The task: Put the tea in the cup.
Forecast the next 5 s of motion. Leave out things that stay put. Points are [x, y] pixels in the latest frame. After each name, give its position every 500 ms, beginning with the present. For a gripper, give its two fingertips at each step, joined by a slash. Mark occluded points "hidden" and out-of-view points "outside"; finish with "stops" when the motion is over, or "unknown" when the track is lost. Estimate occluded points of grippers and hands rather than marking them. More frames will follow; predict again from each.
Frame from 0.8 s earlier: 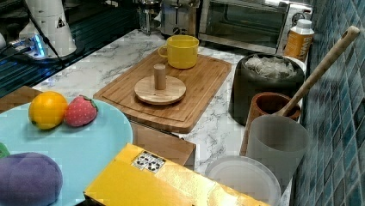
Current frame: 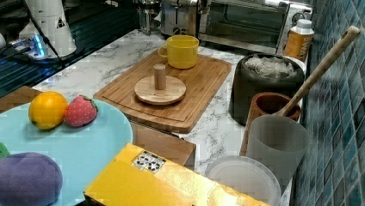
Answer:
robot gripper: outside outside [177, 27]/[184, 21] [177, 26]/[190, 22] [177, 24]/[194, 22] [177, 23]/[197, 19] stops

